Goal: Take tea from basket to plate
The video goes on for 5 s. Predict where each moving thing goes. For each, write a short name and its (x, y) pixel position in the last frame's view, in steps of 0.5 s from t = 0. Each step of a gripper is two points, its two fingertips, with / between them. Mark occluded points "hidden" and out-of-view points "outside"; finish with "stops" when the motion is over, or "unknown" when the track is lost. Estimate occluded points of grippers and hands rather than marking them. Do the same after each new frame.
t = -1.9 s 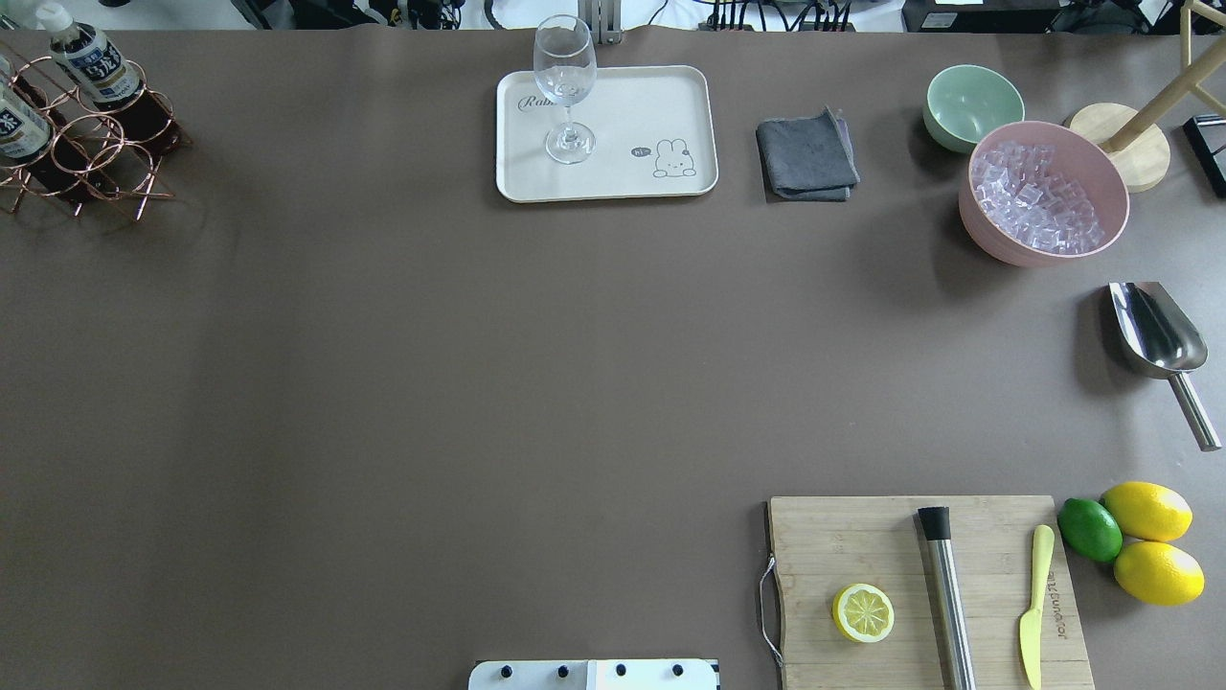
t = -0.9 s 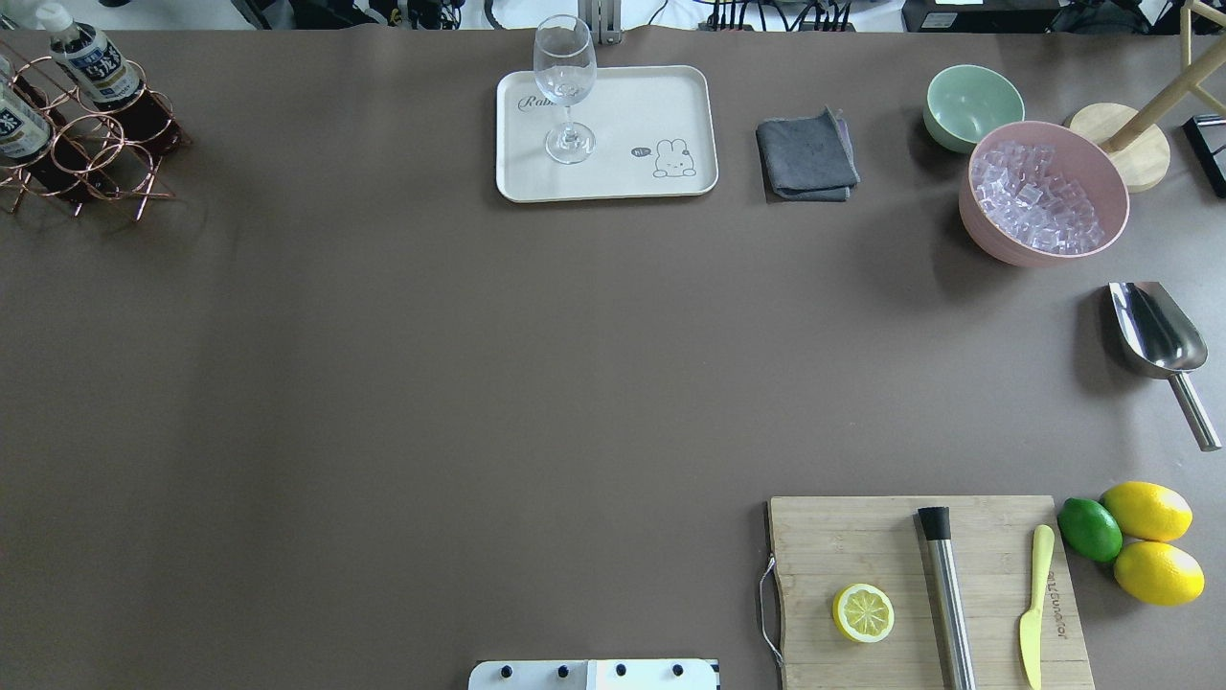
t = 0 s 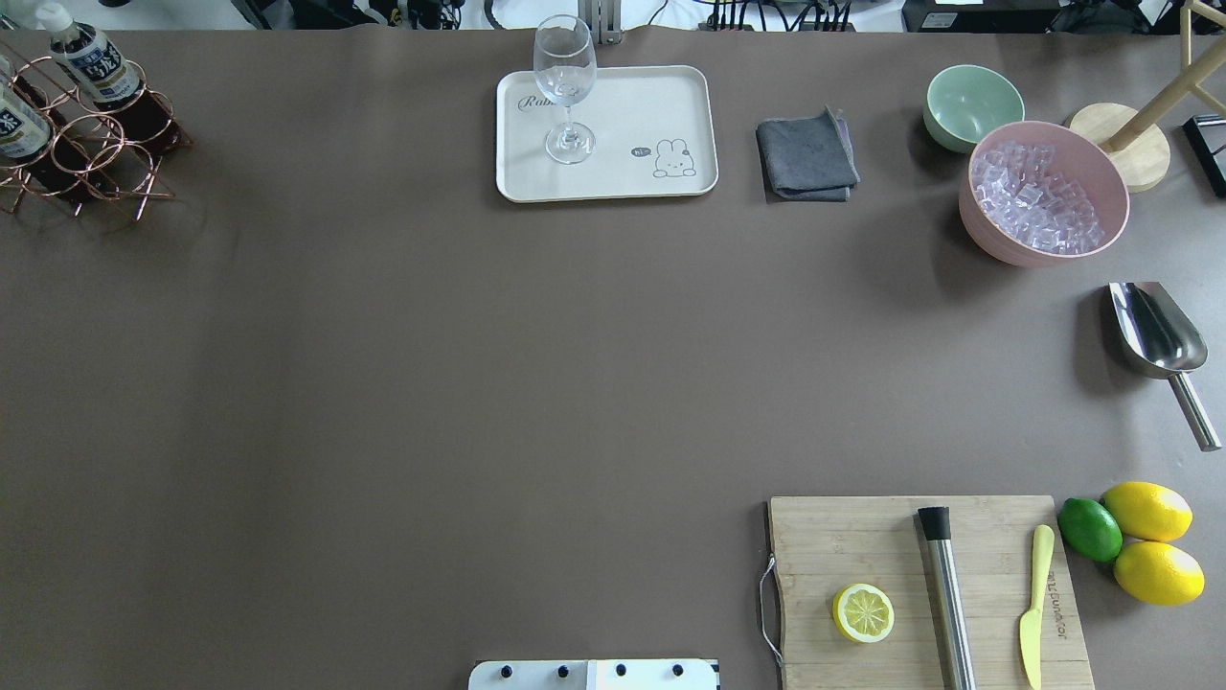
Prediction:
robot's right gripper: outside outside outside outside outside outside outside (1081, 200)/(1111, 170) (930, 196)/(958, 164) (912, 182)/(928, 129) (879, 184)/(895, 119)

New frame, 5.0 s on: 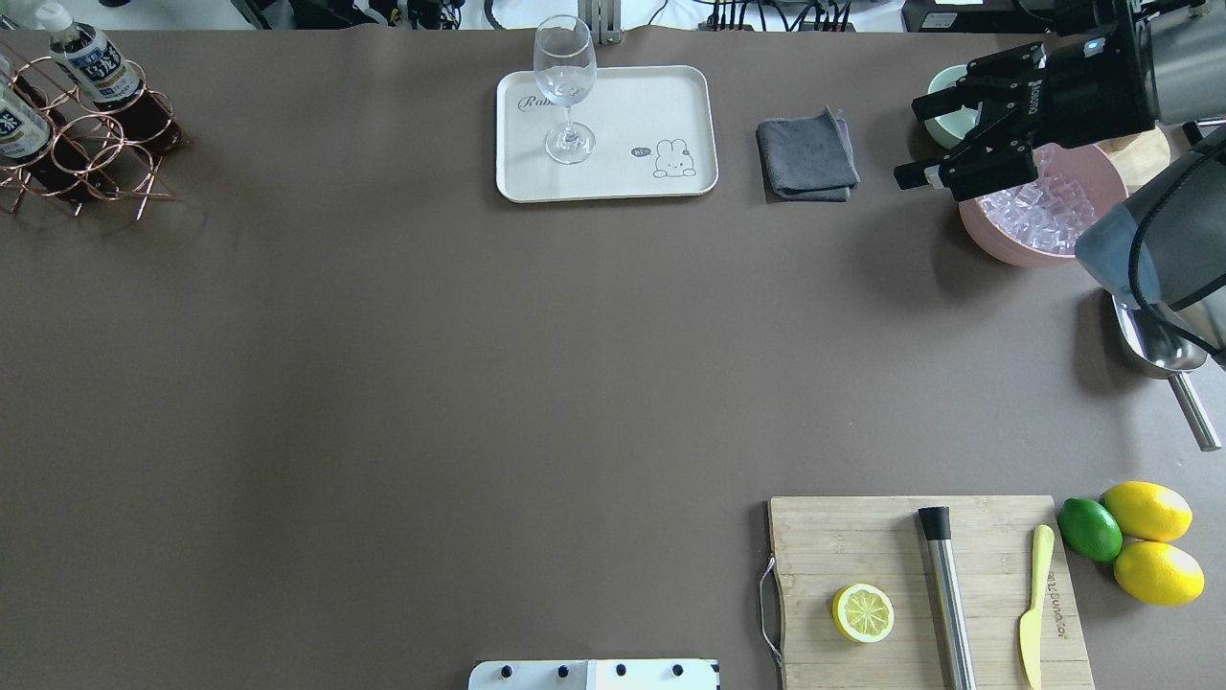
copper wire basket: (69, 130) (69, 130) (69, 130) (67, 130) (65, 130) (61, 115) (62, 104) (139, 165) (216, 226) (313, 276) (444, 306)
tea bottle with white cap: (111, 84) (111, 84) (111, 84) (109, 84) (107, 84) (100, 64) (98, 48) (199, 109) (300, 170) (407, 219) (526, 248)
tea bottle with white cap: (31, 138) (31, 138) (30, 138) (29, 138) (27, 138) (20, 125) (19, 117) (106, 179) (192, 241) (298, 293) (437, 328)
tea bottle with white cap: (4, 92) (4, 92) (4, 92) (3, 92) (2, 92) hidden hidden hidden hidden (235, 218) (360, 255)
robot's left gripper: outside outside outside outside outside outside outside outside (81, 40)/(83, 12) (285, 155)/(286, 128) (444, 216)/(443, 191)
robot's right gripper: (879, 183)/(896, 119) (879, 226)/(887, 157) (882, 244)/(884, 170) (839, 255)/(837, 179) (779, 274)/(773, 193) (769, 291)/(761, 206) (773, 293)/(766, 210) (783, 297)/(775, 214) (785, 297)/(779, 215) (797, 303)/(790, 222) (805, 306)/(799, 226)

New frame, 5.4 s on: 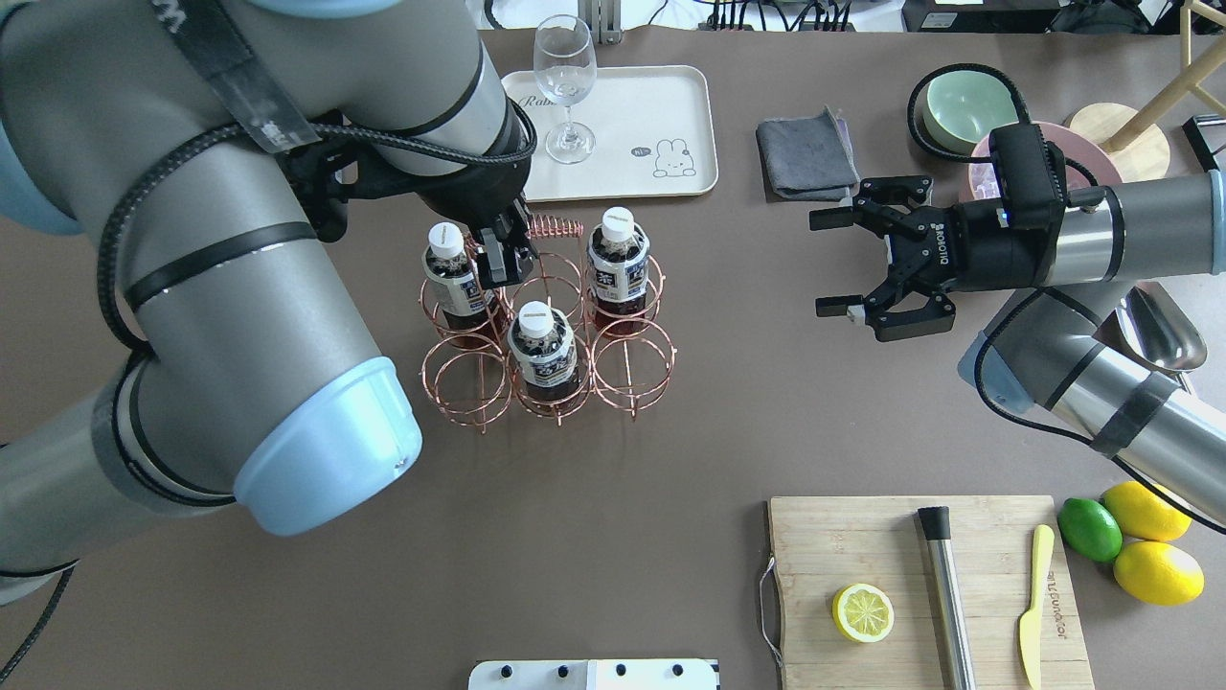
copper wire basket: (548, 330) (596, 337) (614, 333) (607, 334) (610, 345) (602, 355) stops
tea bottle with white cap: (619, 270) (661, 271) (681, 274) (674, 273) (676, 291) (671, 300) stops
tea bottle with white cap: (546, 357) (594, 362) (612, 362) (606, 363) (607, 378) (600, 389) (601, 402) (601, 399) stops
tea bottle with white cap: (458, 284) (504, 295) (524, 295) (517, 292) (518, 310) (513, 320) (515, 331) (515, 329) (514, 326) stops
robot's left gripper: (529, 257)/(526, 233) (590, 270)/(587, 246) (598, 268)/(594, 244) (596, 268)/(592, 244) (593, 269)/(589, 245) stops
robot's right gripper: (812, 304)/(806, 224) (810, 296)/(806, 217) (798, 284)/(799, 207) (775, 299)/(778, 223) (743, 299)/(752, 225) (724, 294)/(739, 217) (683, 297)/(702, 221) (661, 295)/(681, 220) (655, 303)/(675, 231) (651, 289)/(668, 238) (655, 273)/(665, 245)

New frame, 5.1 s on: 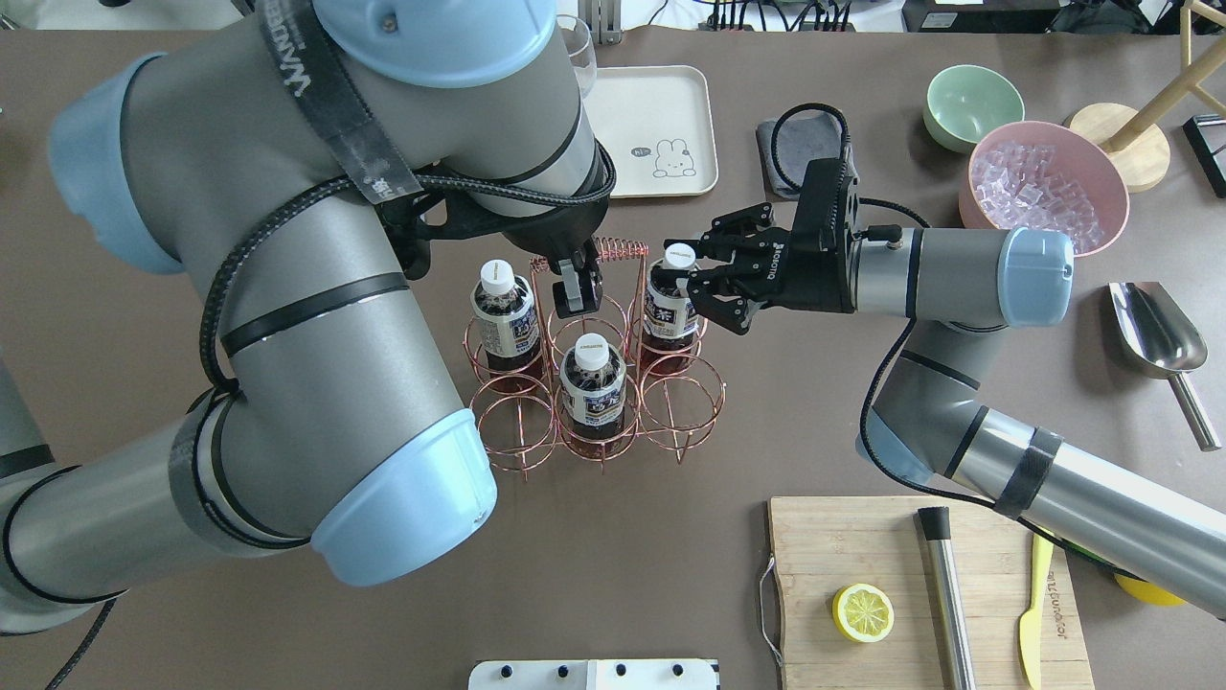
copper wire basket: (594, 360) (619, 357) (626, 352) (617, 354) (625, 351) (631, 350) (600, 347) (540, 306) (490, 279) (238, 147) (95, 91)
tea bottle with white cap: (670, 307) (687, 294) (701, 225) (753, 87) (741, 53) (729, 27) (703, 64) (680, 92) (679, 94) (674, 106) (671, 106)
tea bottle with white cap: (594, 393) (615, 388) (623, 379) (613, 383) (621, 380) (627, 379) (596, 376) (532, 333) (478, 304) (210, 157) (54, 96)
tea bottle with white cap: (506, 320) (529, 313) (531, 309) (523, 314) (528, 311) (533, 309) (503, 307) (443, 264) (392, 236) (139, 99) hidden
robot's left gripper: (590, 277)/(586, 253) (590, 278)/(586, 254) (590, 280)/(586, 255) (591, 280)/(587, 256) (589, 275)/(585, 250) (588, 273)/(584, 247) (538, 243)/(534, 217) (410, 185)/(409, 159) (218, 104)/(222, 81) outside outside
robot's right gripper: (656, 274)/(665, 248) (659, 248)/(668, 222) (672, 184)/(684, 158) (732, 17)/outside outside outside (679, 11)/outside (668, 35)/(689, 20) (663, 51)/(685, 36) (658, 65)/(679, 50) (653, 67)/(683, 43)

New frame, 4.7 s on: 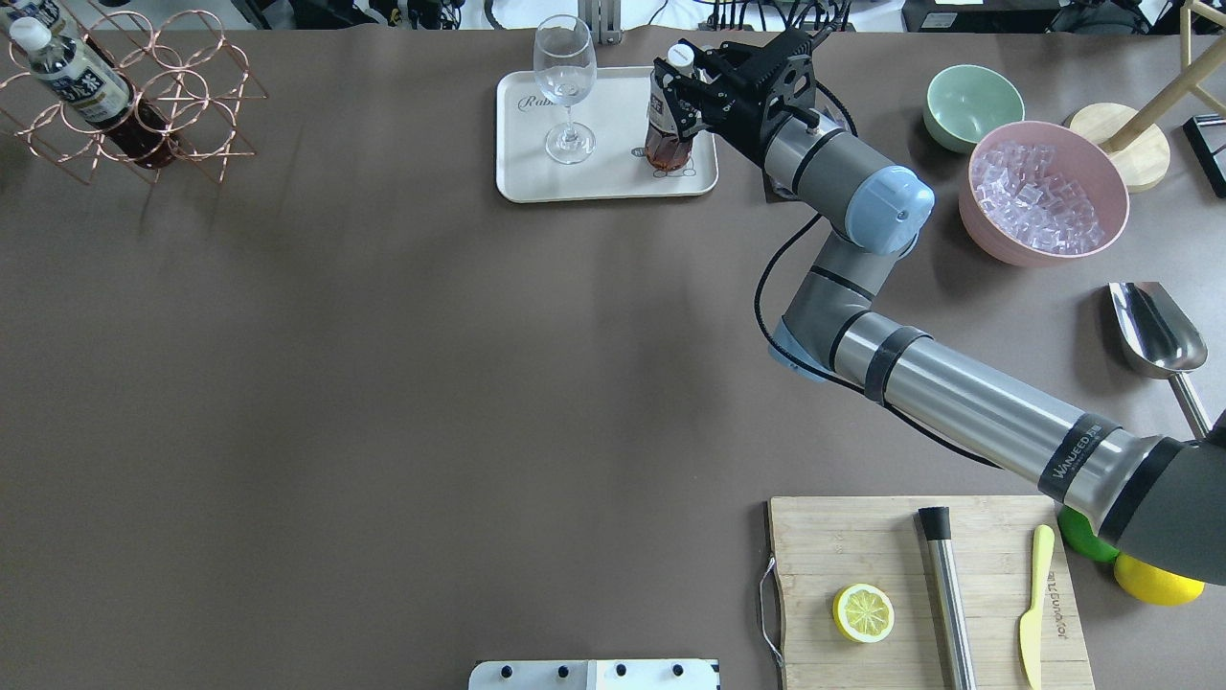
copper wire basket: (126, 88) (81, 95) stops
tea bottle with white cap: (92, 92) (37, 101) (40, 113) stops
robot's right gripper: (658, 64)/(679, 48) (648, 71)/(694, 34) (662, 44)/outside (717, 22)/outside (780, 85)/(816, 21) (907, 147)/(941, 97) (1126, 241)/(1171, 212) outside outside outside outside

